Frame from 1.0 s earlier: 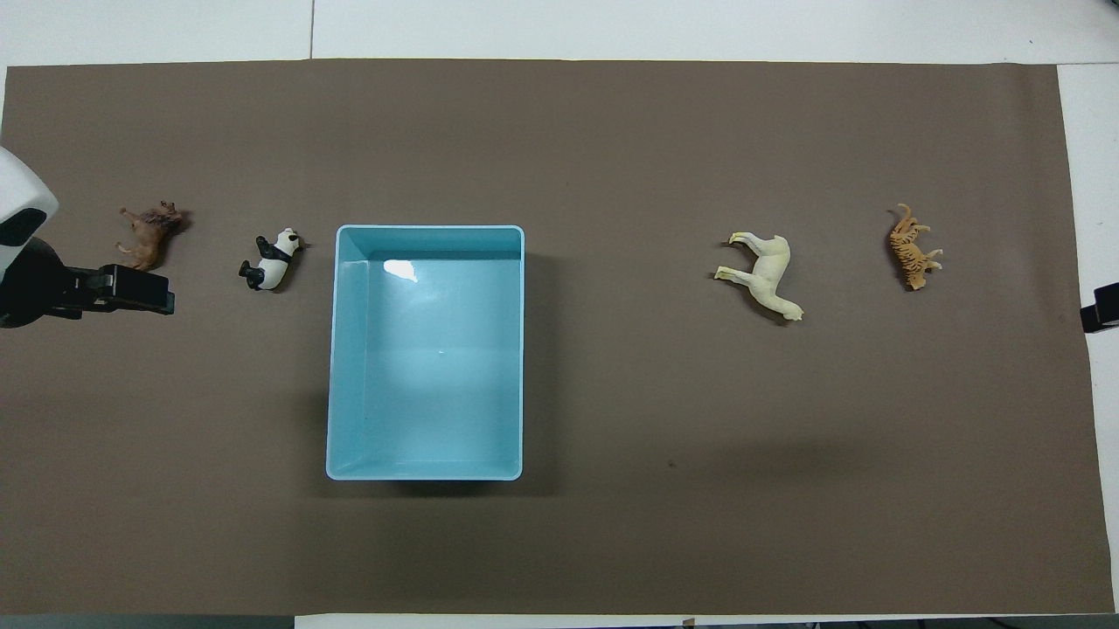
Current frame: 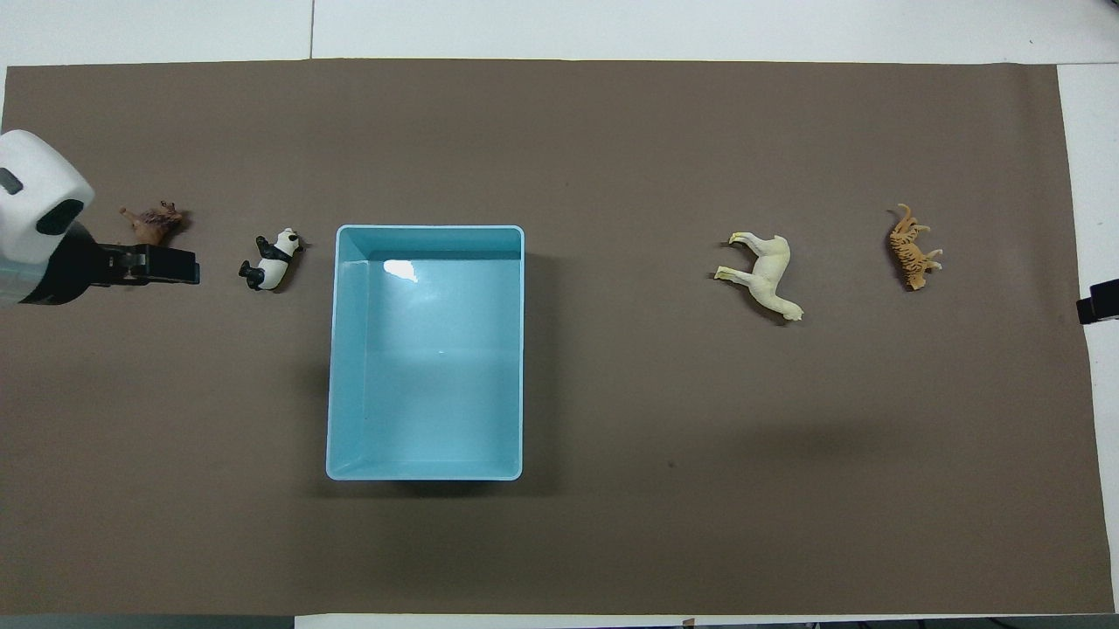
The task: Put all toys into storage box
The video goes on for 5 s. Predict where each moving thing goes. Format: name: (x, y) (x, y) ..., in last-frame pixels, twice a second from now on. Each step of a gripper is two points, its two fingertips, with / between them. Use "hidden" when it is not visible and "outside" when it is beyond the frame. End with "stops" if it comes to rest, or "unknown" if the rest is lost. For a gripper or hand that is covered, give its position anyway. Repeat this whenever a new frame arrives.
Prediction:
black and white toy panda: (271, 260) (271, 260) (271, 260) (274, 260) (257, 235) (229, 197) hidden (383, 344) stops
orange toy tiger: (911, 250) (911, 250) (911, 250) (911, 250) (912, 251) (924, 245) (947, 223) (875, 218) (601, 312) hidden (483, 349)
robot's left gripper: (203, 268)/(121, 270) (272, 240)/(207, 241) (298, 251)/(238, 252) (301, 271)/(252, 272) (259, 252)/(234, 254) (343, 255)/(328, 257) (437, 299)/(391, 304) (312, 253)/(234, 263) (125, 224)/(56, 244) (149, 230)/(84, 235) (162, 226)/(99, 224)
robot's right gripper: outside/(1082, 311) (1044, 272)/(971, 291) (967, 245)/(908, 268) (942, 243)/(886, 266) (921, 253)/(889, 264) (916, 253)/(900, 259) (971, 222)/(951, 225) (907, 214)/(883, 214) (568, 325)/(541, 323) (443, 364)/(421, 364) (490, 361)/(420, 353)

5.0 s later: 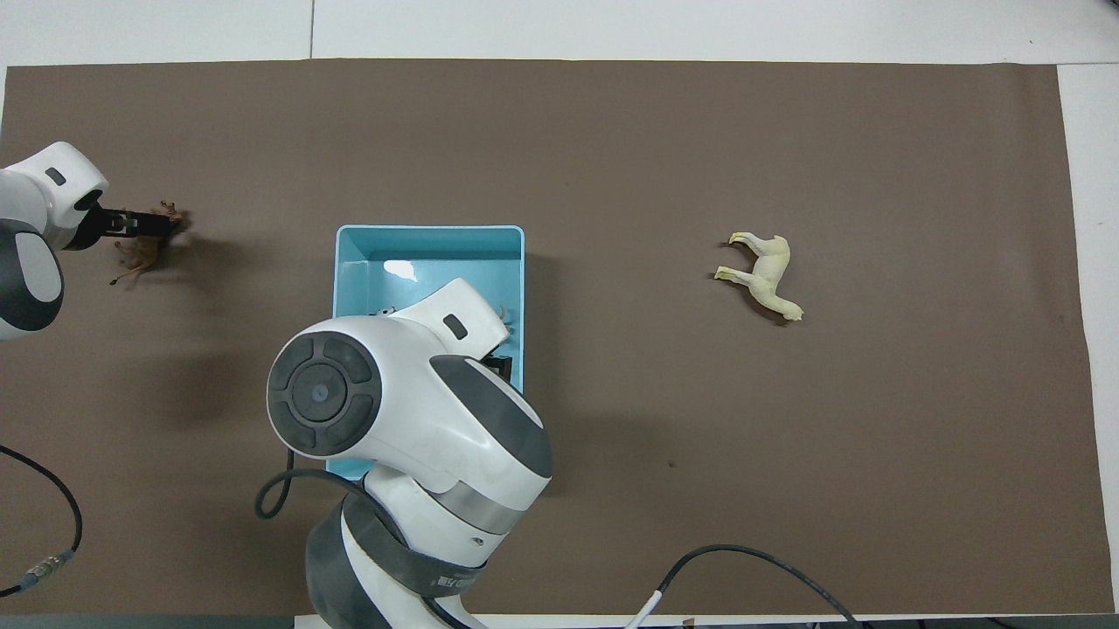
brown toy lion: (150, 239) (150, 239) (146, 230) (130, 198) (197, 211) (376, 284) (454, 314) (472, 318) stops
cream toy horse: (764, 274) hidden hidden hidden (764, 274) (764, 274) (709, 269) (623, 260) hidden hidden (418, 318)
robot's left gripper: (162, 226)/(98, 224) (170, 229)/(116, 227) (154, 225)/(126, 224) (122, 185)/(95, 187) (223, 194)/(193, 200) (382, 267)/(331, 281) (353, 246)/(274, 271) (98, 221)/(6, 240) (84, 268)/outside (95, 269)/outside (91, 287)/outside
robot's right gripper: (488, 361)/(419, 354) (694, 247)/(618, 218) (805, 240)/(740, 210) (807, 268)/(749, 243) (798, 271)/(741, 248) (782, 272)/(746, 257) (790, 255)/(763, 245) (650, 251)/(615, 238) (455, 320)/(420, 313) (454, 330)/(393, 314) (538, 285)/(462, 252)

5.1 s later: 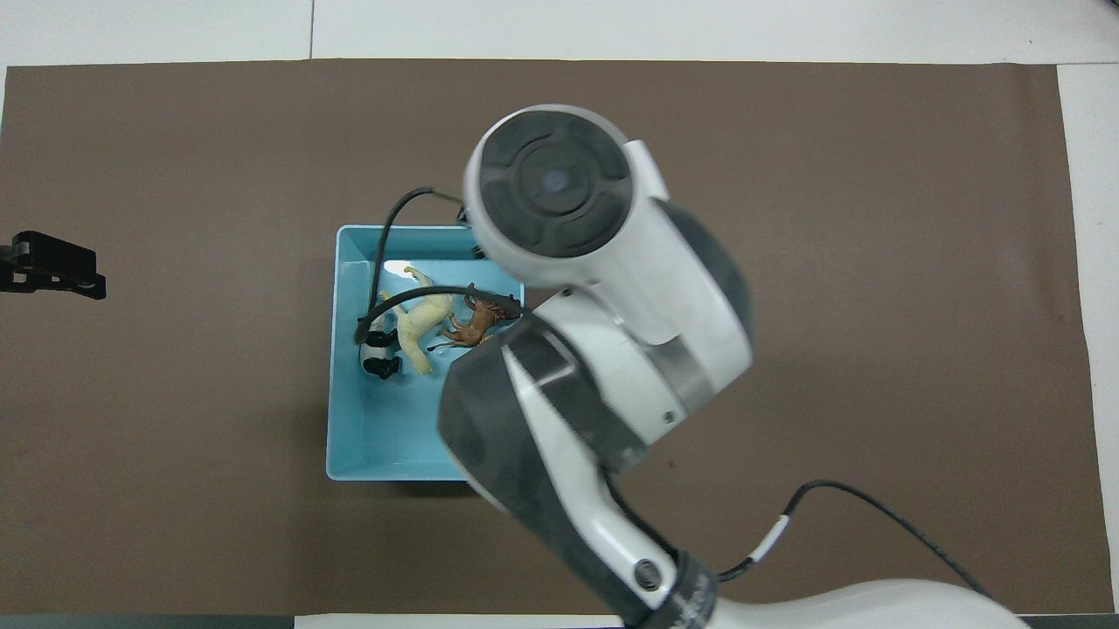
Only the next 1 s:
robot's right gripper: (573, 268)/(494, 234) (871, 168)/(783, 164) (1066, 200)/(976, 204)

